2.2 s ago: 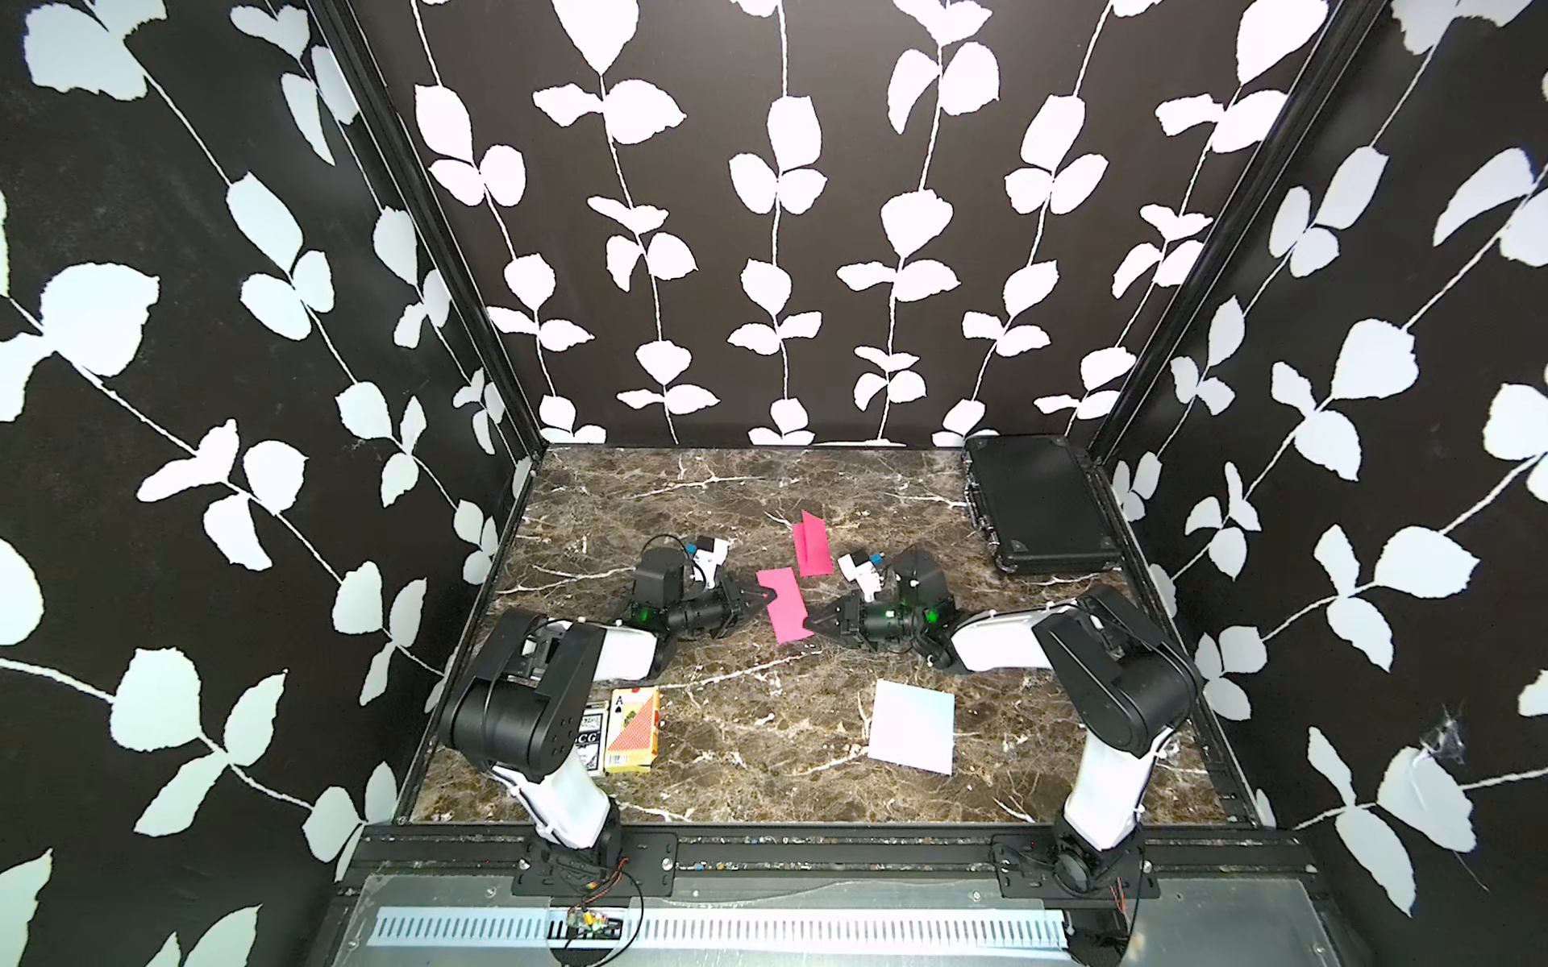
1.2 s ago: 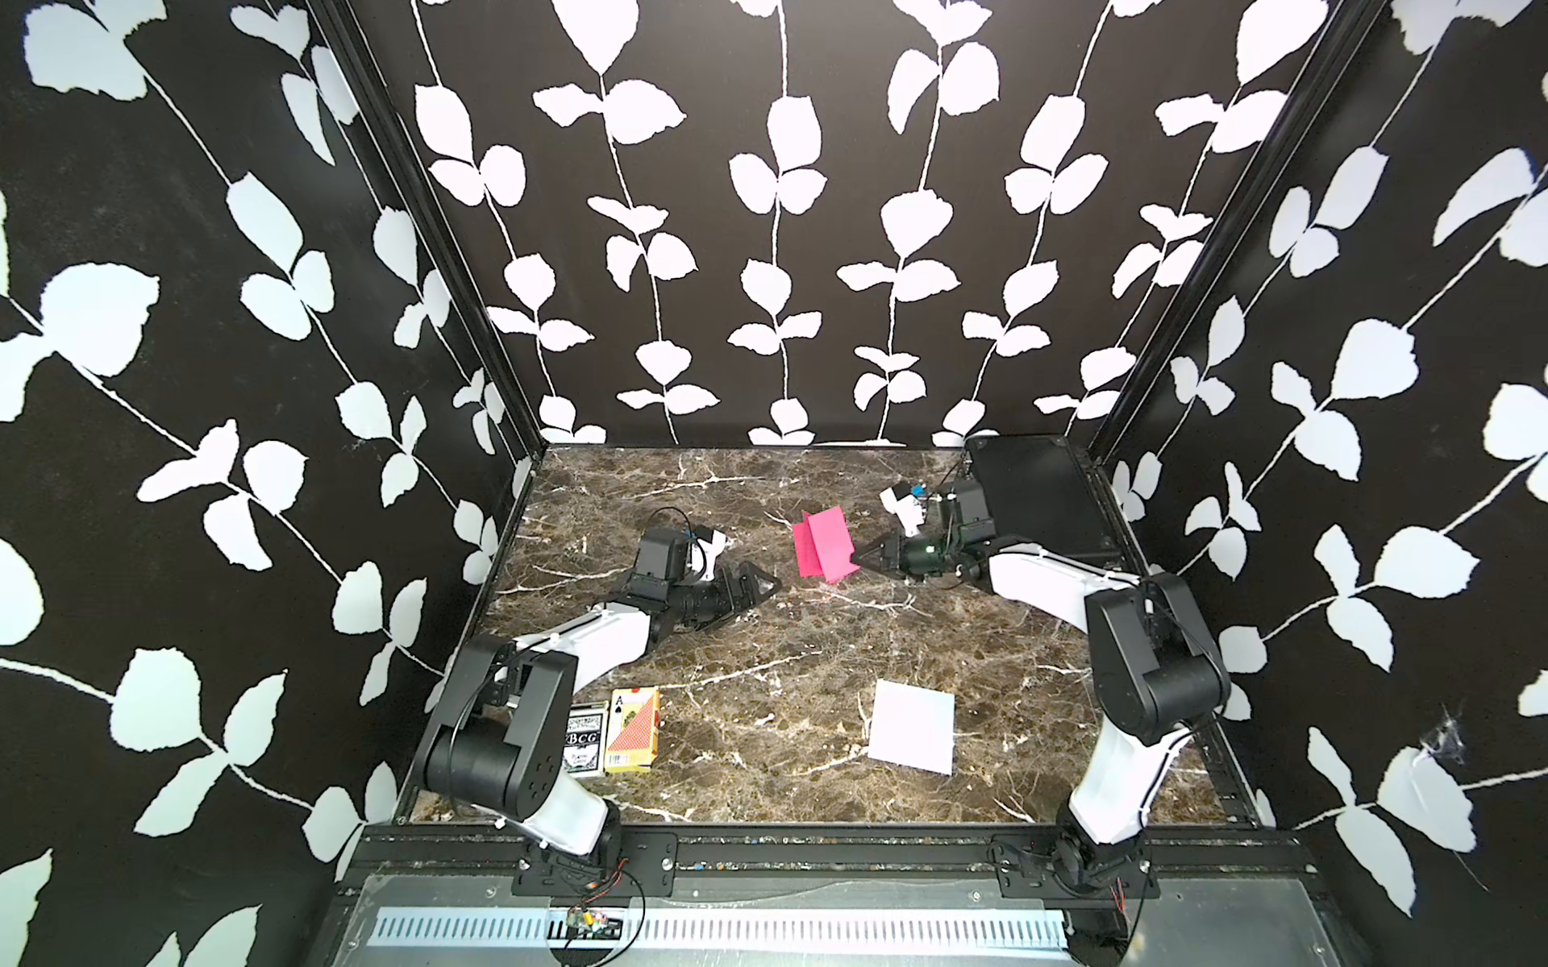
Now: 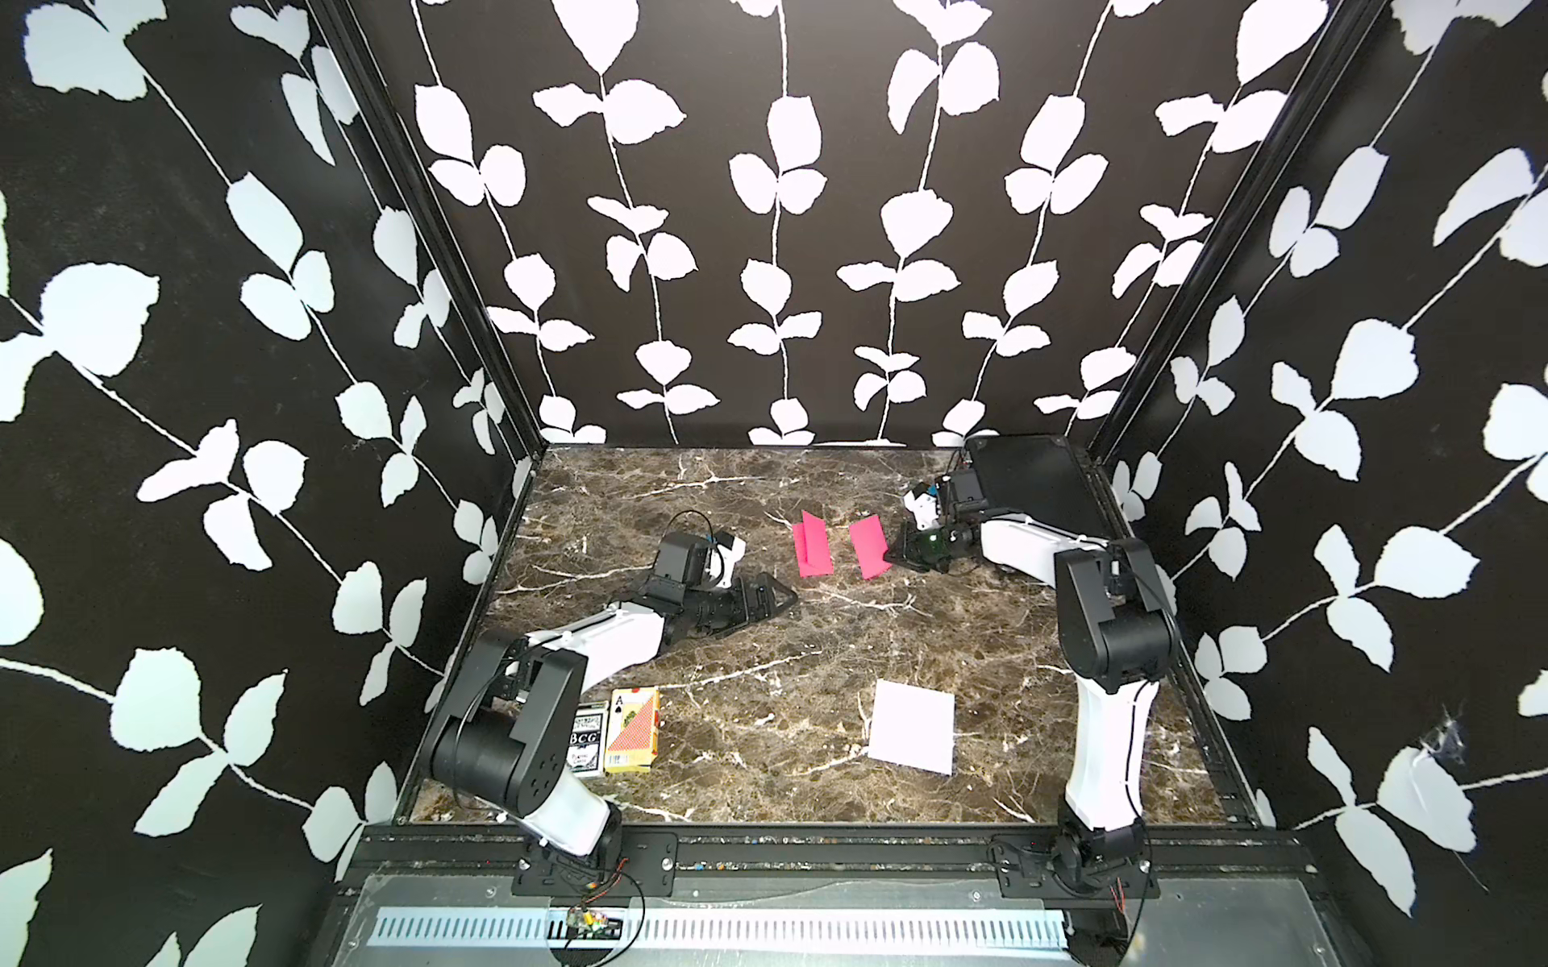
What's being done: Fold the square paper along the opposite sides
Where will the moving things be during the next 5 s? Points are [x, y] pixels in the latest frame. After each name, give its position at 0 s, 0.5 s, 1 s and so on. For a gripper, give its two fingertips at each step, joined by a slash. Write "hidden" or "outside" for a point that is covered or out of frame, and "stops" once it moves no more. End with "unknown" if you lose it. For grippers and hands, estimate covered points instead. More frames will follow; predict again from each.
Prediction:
light blue square paper: [912, 725] [912, 725] [912, 725] [912, 725] [888, 713] [863, 701] [837, 689] [808, 682] [808, 682] [797, 680] [793, 674]
robot's left gripper: [759, 614]/[796, 599] [759, 614]/[796, 599] [759, 614]/[796, 599] [759, 614]/[796, 599] [779, 625]/[817, 615] [781, 633]/[821, 623] [769, 633]/[809, 623] [744, 653]/[788, 642] [754, 675]/[799, 666] stops
robot's right gripper: [884, 556]/[887, 557] [875, 560]/[879, 562] [873, 556]/[880, 559] [880, 549]/[894, 552] [928, 670]/[951, 666] [916, 734]/[937, 726] [834, 698]/[852, 689] [822, 692]/[840, 682] [835, 690]/[854, 691] [815, 683]/[832, 683] [805, 681]/[821, 680]

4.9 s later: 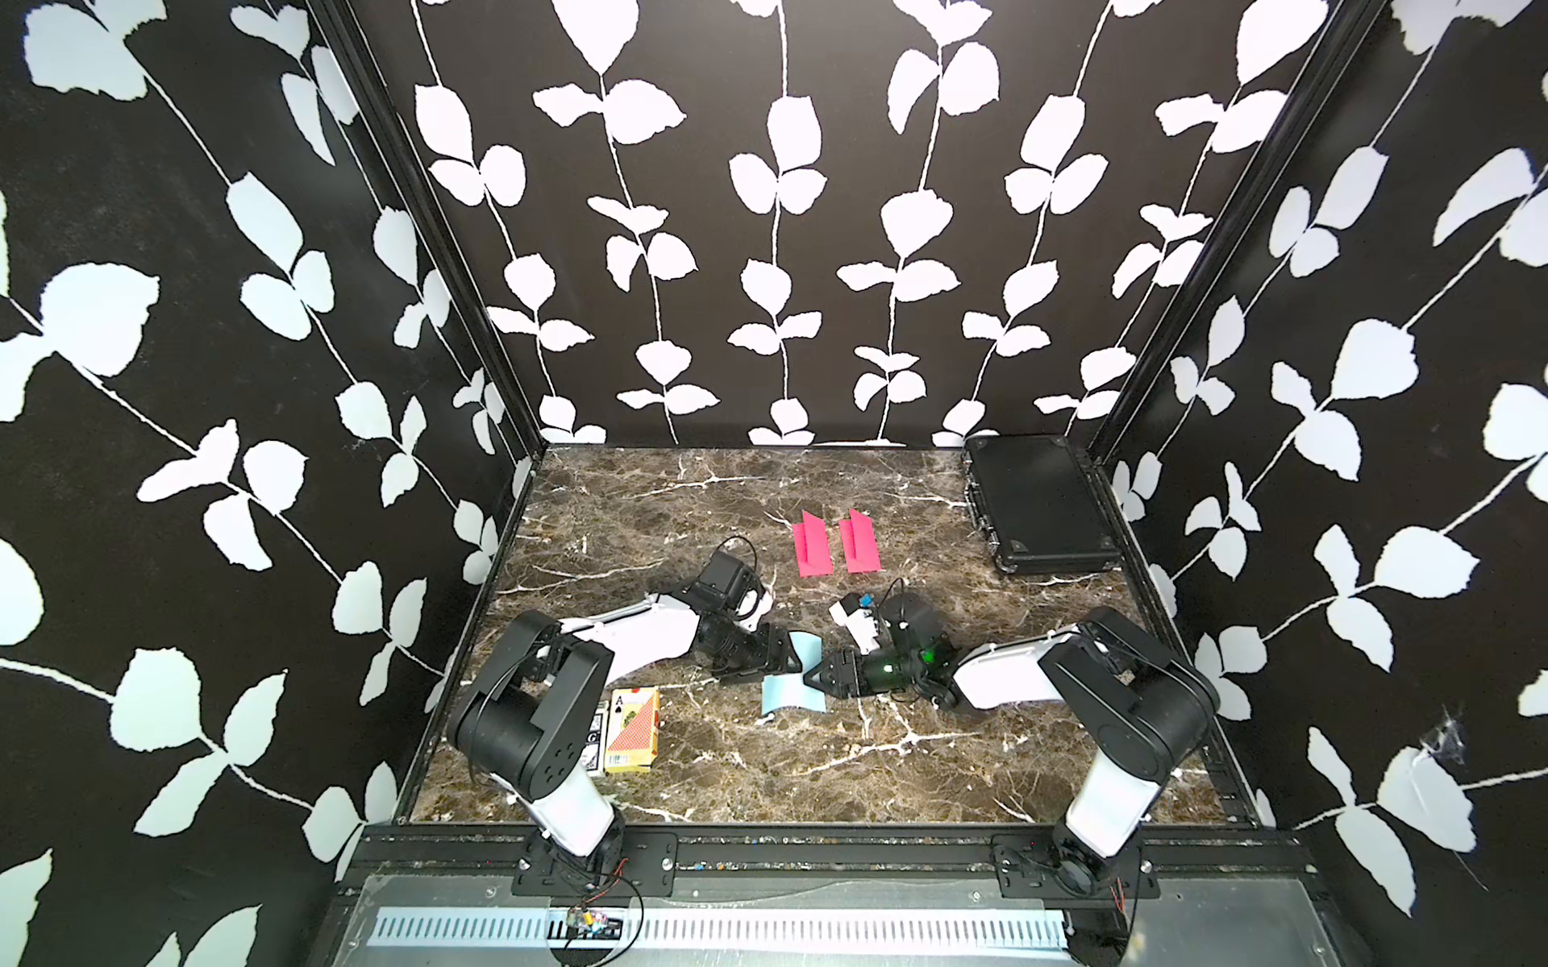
light blue square paper: [793, 674] [791, 672] [815, 620] [822, 609] [822, 609] [820, 607] [820, 598] [820, 591] [820, 598] stops
robot's left gripper: [764, 677]/[801, 670] [770, 679]/[786, 676] [801, 618]/[810, 615] [806, 616]/[815, 613] [806, 615]/[815, 613] [806, 617]/[815, 614] [797, 614]/[811, 610] [775, 594]/[800, 580] [795, 588]/[810, 581] [799, 591]/[802, 590] [800, 590]/[800, 590]
robot's right gripper: [805, 681]/[822, 680] [812, 681]/[829, 679] [832, 606]/[842, 614] [824, 606]/[828, 611] [827, 608]/[833, 614] [827, 597]/[828, 601] [829, 600]/[829, 600] [832, 575]/[832, 576] [833, 582]/[833, 582] [841, 596]/[841, 597] [841, 594]/[847, 596]

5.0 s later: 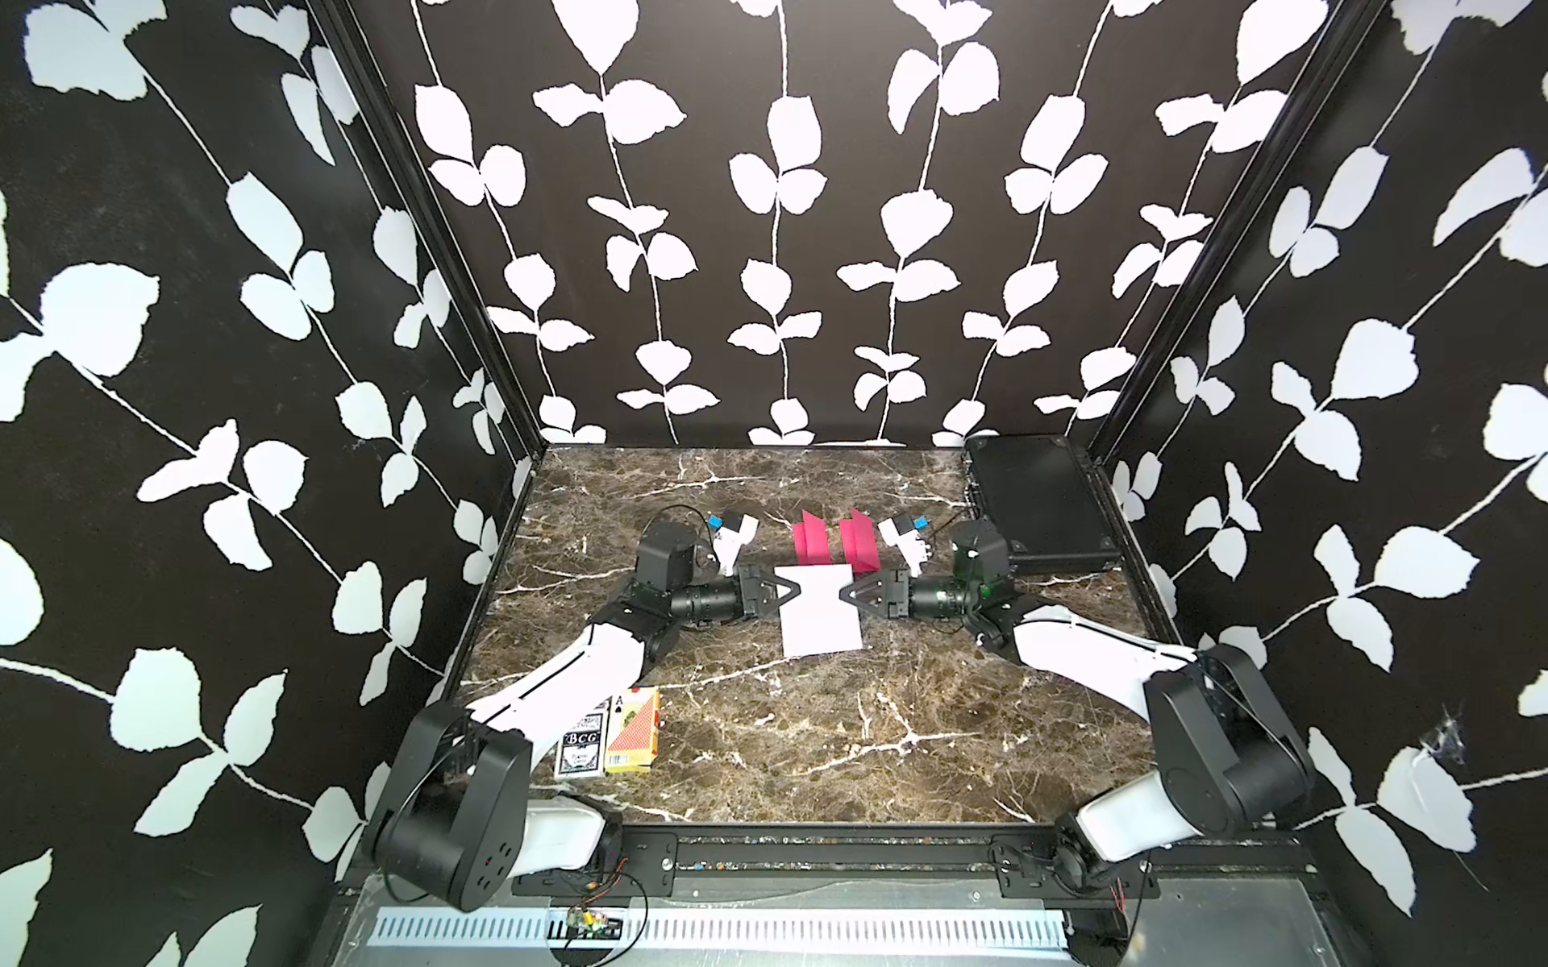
robot's right gripper: [841, 594]/[847, 596] [813, 602]/[822, 606] [839, 599]/[843, 602] [855, 604]/[860, 607] [839, 616]/[846, 619] [820, 613]/[827, 617] [809, 613]/[813, 616] stops

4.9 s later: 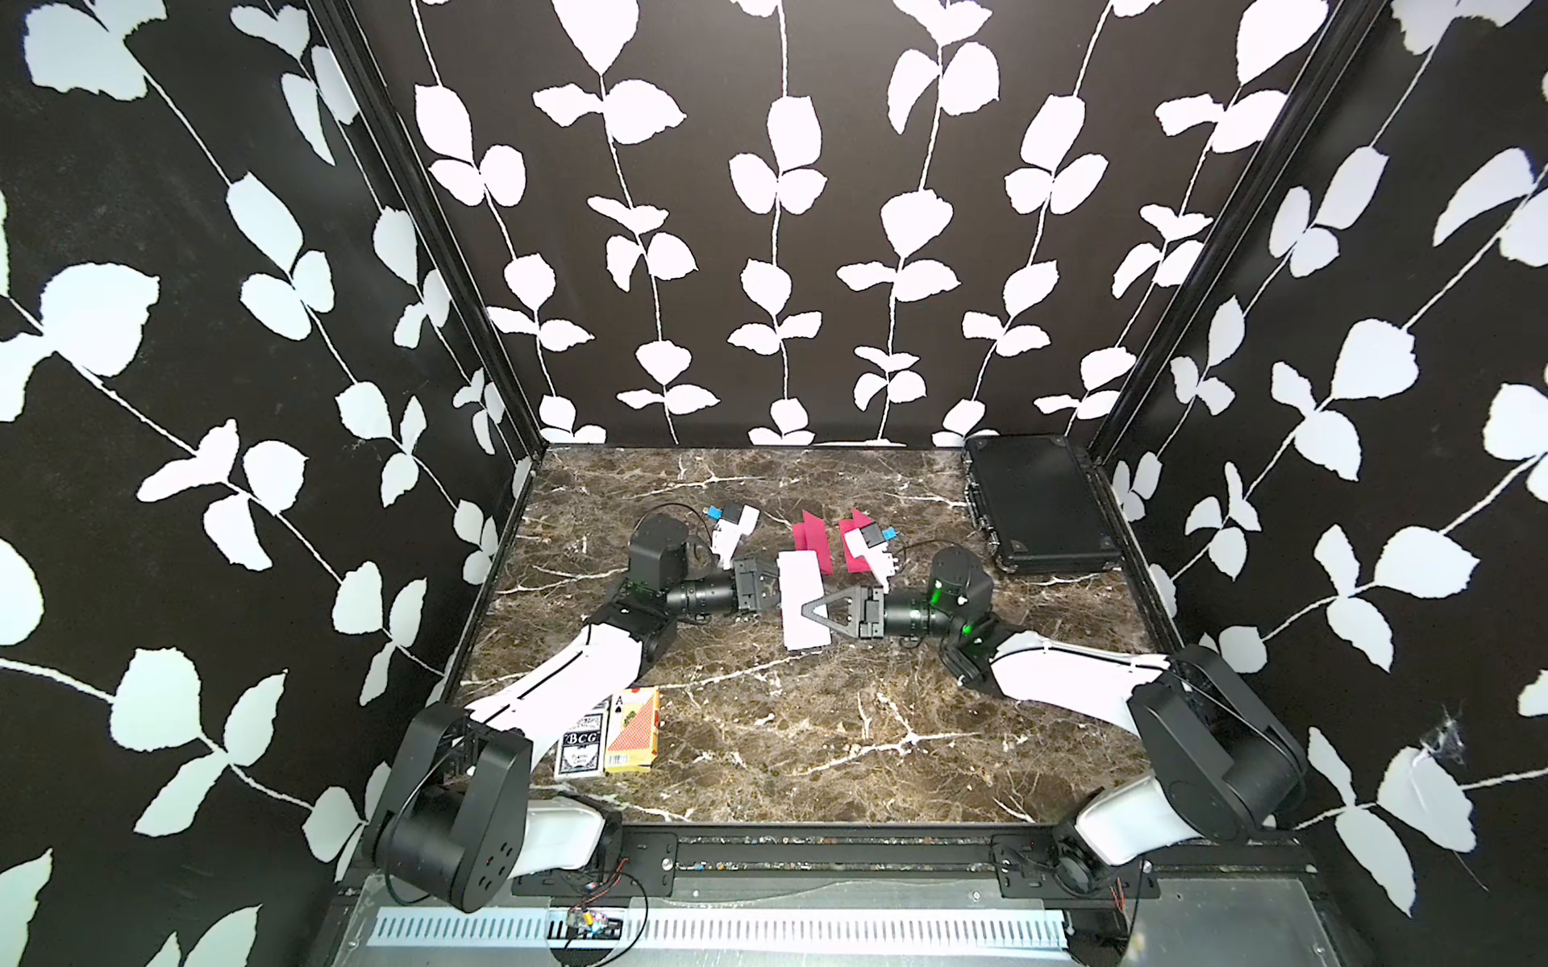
light blue square paper: [803, 600] [803, 602] [805, 604] [803, 609] [803, 600] [803, 602] [803, 606] [797, 644] [791, 664] [785, 676] [782, 679]
robot's left gripper: [803, 582]/[803, 582] [803, 583]/[803, 582] [802, 584]/[803, 584] [756, 577]/[769, 573] [765, 587]/[791, 577] [791, 591]/[800, 588] [795, 597]/[795, 597] [794, 626]/[794, 626] [786, 661]/[786, 660] [778, 670]/[779, 670] [774, 671]/[775, 670]
robot's right gripper: [802, 611]/[803, 611] [802, 613]/[803, 614] [802, 616]/[803, 617] [804, 622]/[804, 622] [802, 611]/[802, 611] [803, 613]/[803, 613] [801, 613]/[806, 613] [849, 645]/[860, 631] [820, 668]/[825, 660] [791, 659]/[794, 654] [784, 672]/[784, 671]

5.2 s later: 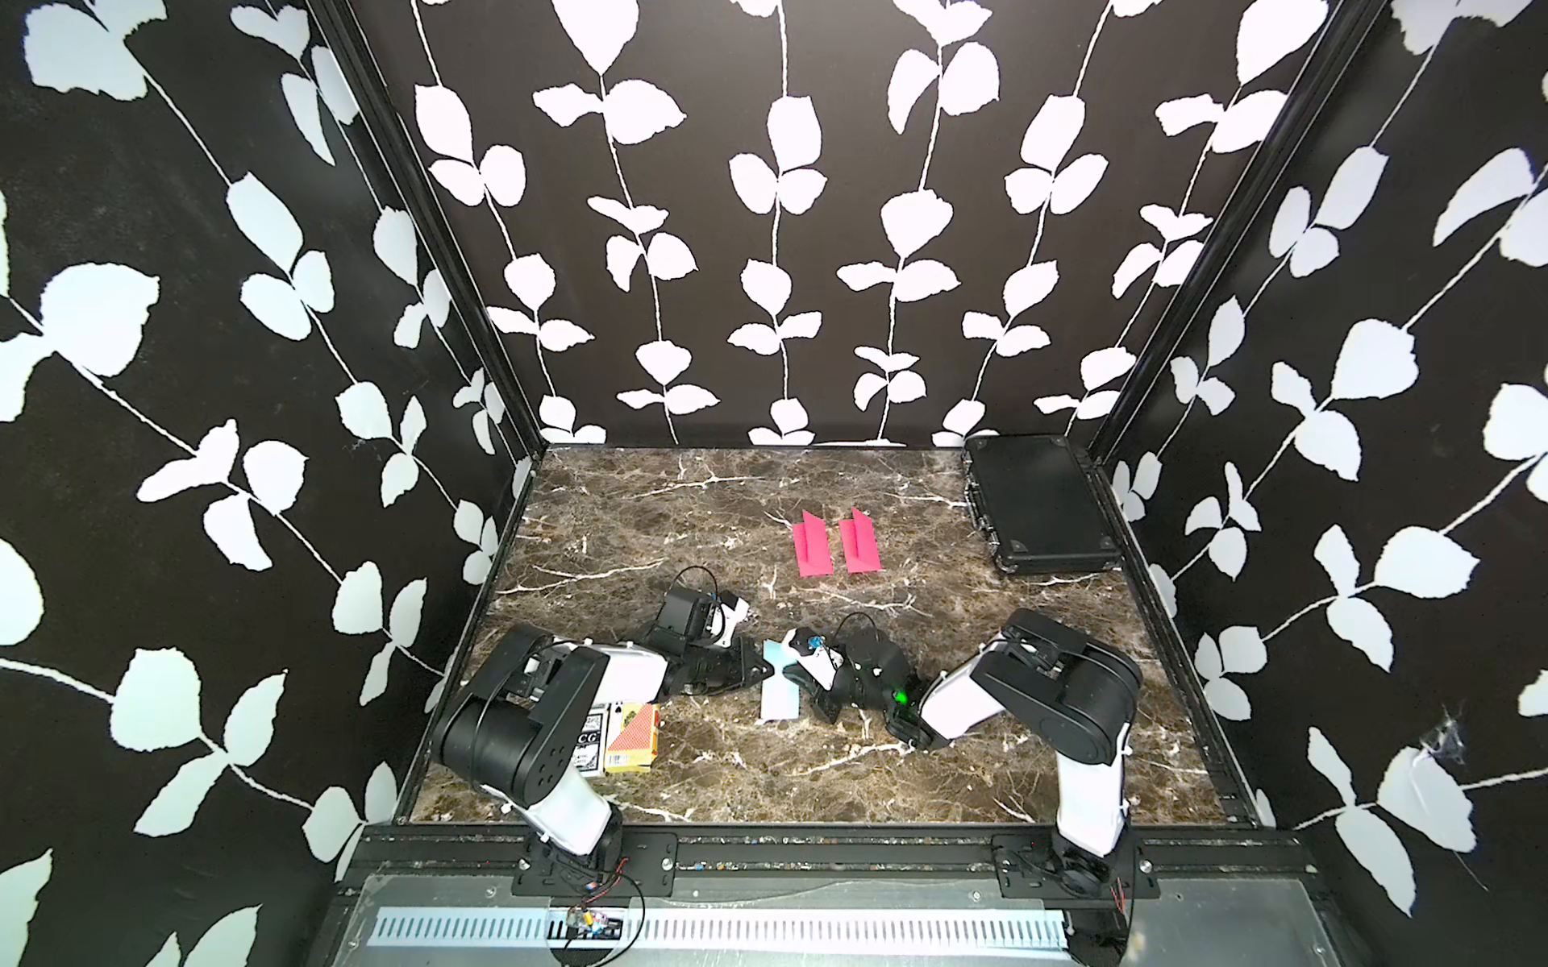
robot's right gripper: [786, 675]/[786, 674] [800, 683]/[800, 682] [779, 673]/[779, 672] [777, 680]/[777, 679] [784, 686]/[785, 684] [784, 696]/[785, 695] [806, 679]/[806, 678] [783, 662]/[783, 661] [792, 658]/[793, 656] [782, 643]/[783, 642] [774, 653]/[774, 651]

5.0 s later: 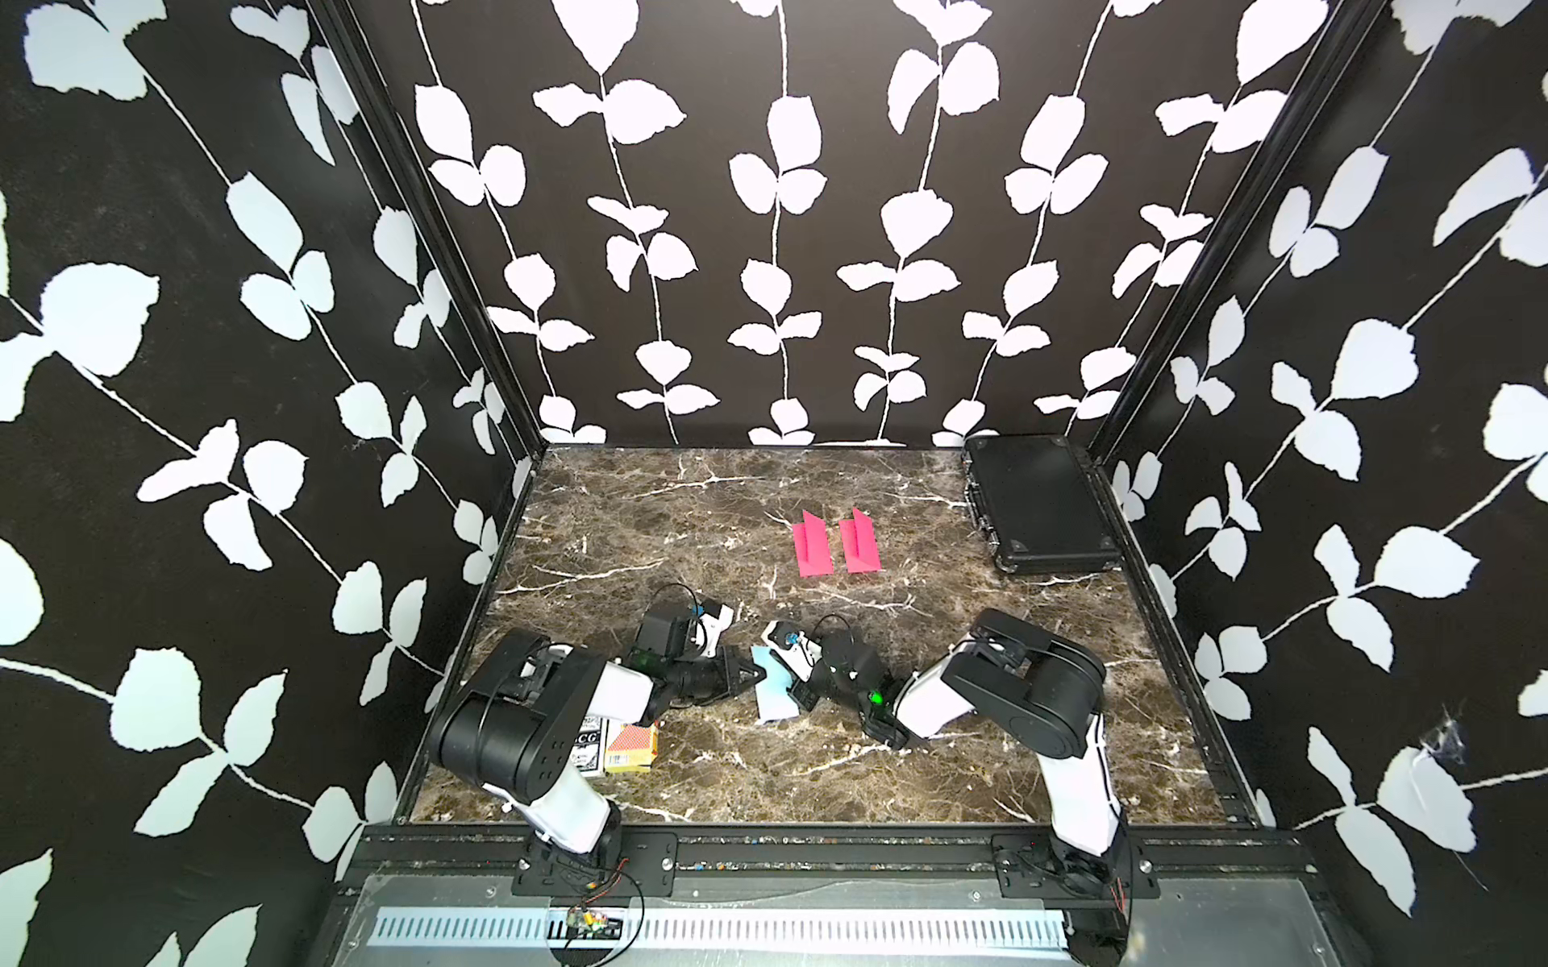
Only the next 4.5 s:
robot's right gripper: [774, 653]/[774, 651] [780, 648]/[781, 647] [793, 636]/[793, 636] [775, 669]/[775, 667] [774, 700]/[774, 699] [778, 704]/[779, 703] [783, 710]/[783, 709] [789, 717]/[790, 716] [808, 727]/[809, 725] [765, 645]/[766, 644]

